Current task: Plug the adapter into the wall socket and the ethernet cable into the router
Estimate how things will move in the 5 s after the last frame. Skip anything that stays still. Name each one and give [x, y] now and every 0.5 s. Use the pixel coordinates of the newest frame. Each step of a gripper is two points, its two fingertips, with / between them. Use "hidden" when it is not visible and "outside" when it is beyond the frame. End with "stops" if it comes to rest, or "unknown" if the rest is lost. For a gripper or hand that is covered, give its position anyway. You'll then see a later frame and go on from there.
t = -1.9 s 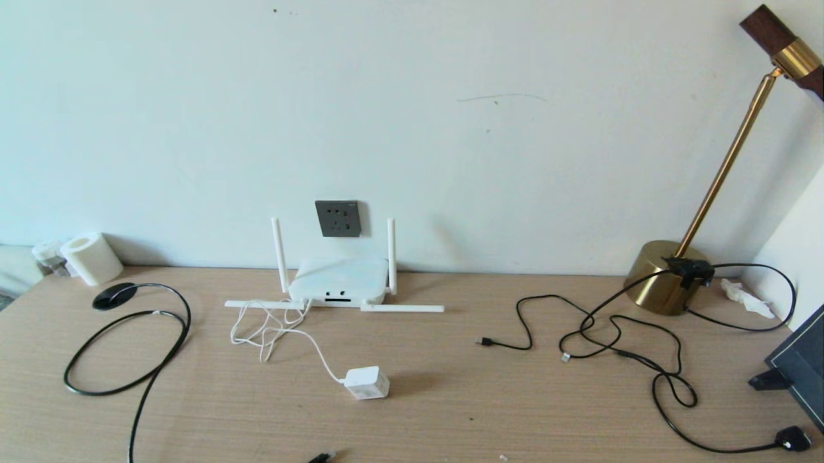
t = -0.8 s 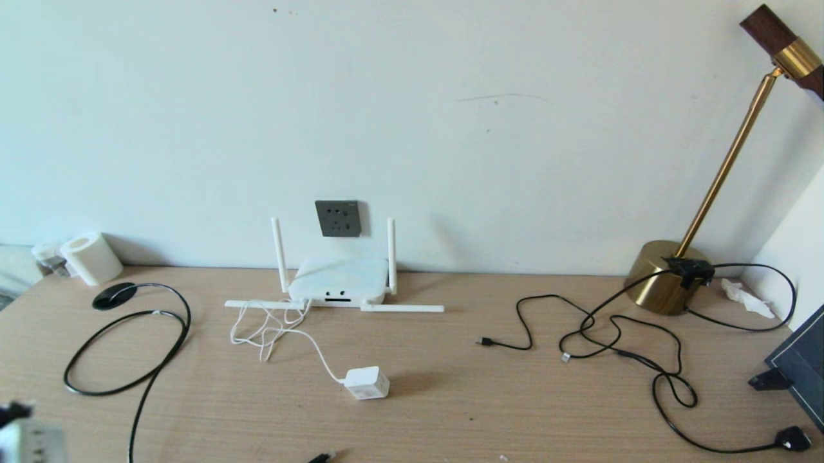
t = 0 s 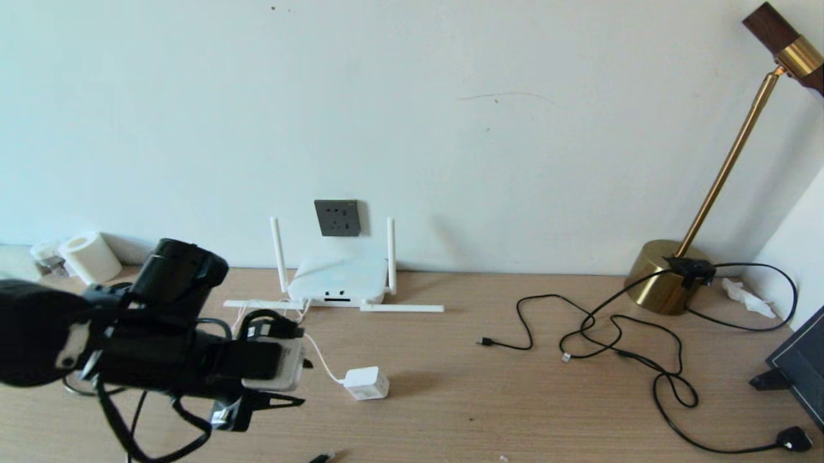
white power adapter: [366, 382] [366, 382] [366, 382] [366, 382] [366, 382] [366, 382] [366, 382] [366, 382] [365, 381] [365, 380] [344, 379]
robot's left gripper: [306, 365]/[300, 395] [350, 350]/[327, 407] [375, 356]/[356, 420] [378, 352]/[361, 416] [380, 346]/[367, 407] [378, 351]/[366, 410] [379, 355]/[367, 414] [385, 354]/[373, 413] [384, 369]/[378, 401] [381, 378]/[378, 395] [356, 375]/[353, 393]

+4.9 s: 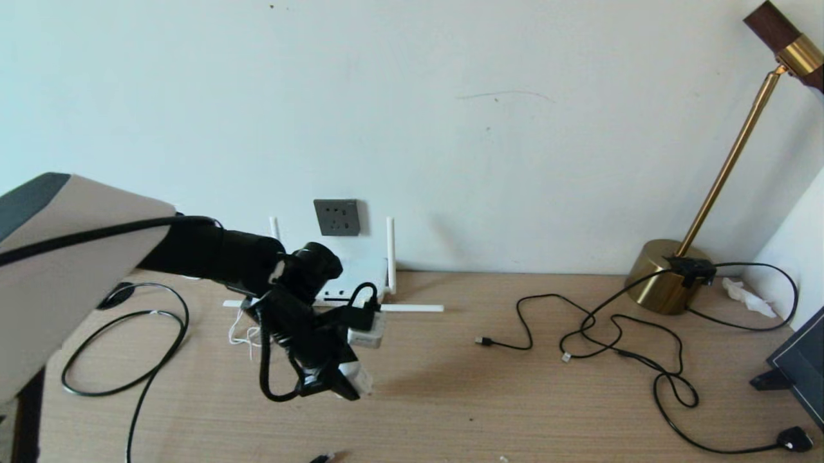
white power adapter: [352, 379] [298, 379] [283, 379] [284, 384] [285, 385] [285, 385] [285, 384] [285, 381] [286, 374] [288, 330] [290, 286]
robot's left gripper: [364, 374]/[360, 393] [309, 373]/[307, 391] [295, 375]/[293, 391] [300, 359]/[295, 398] [304, 348]/[296, 398] [301, 347]/[289, 404] [301, 346]/[286, 405] [301, 352]/[287, 405] [297, 371]/[293, 387] [312, 347]/[309, 363] [294, 242]/[302, 248]

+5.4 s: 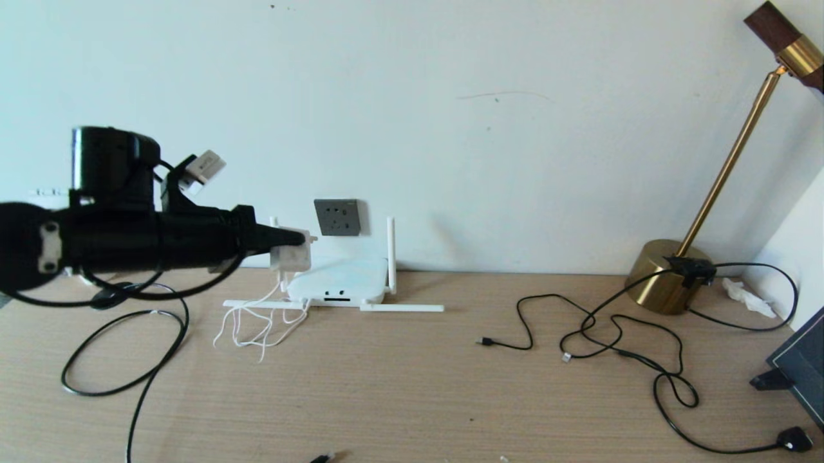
white power adapter: [291, 251] [296, 248] [302, 245] [307, 242] [310, 238] [313, 234] [315, 230] [316, 230] [319, 229] stops
robot's left gripper: [289, 241]/[300, 236] [297, 235]/[311, 234] [293, 220]/[307, 221] [310, 231]/[324, 232] [320, 232]/[333, 233] [318, 225]/[332, 225] [315, 222]/[329, 223] [317, 221]/[331, 222] [319, 223]/[333, 223] [324, 220]/[338, 221] [326, 221]/[339, 221]

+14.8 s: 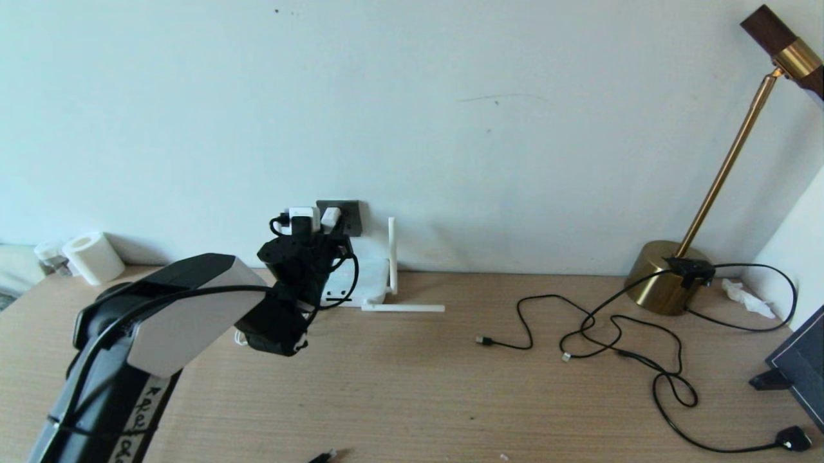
robot's left gripper: [331, 219]/[344, 220] [331, 220]/[344, 221] [325, 221]/[351, 223] [317, 221]/[356, 224] [310, 226]/[358, 234] [292, 258]/[319, 274] [277, 446]/[277, 449] [284, 448]/outside [302, 427]/outside [308, 429]/outside [304, 444]/outside

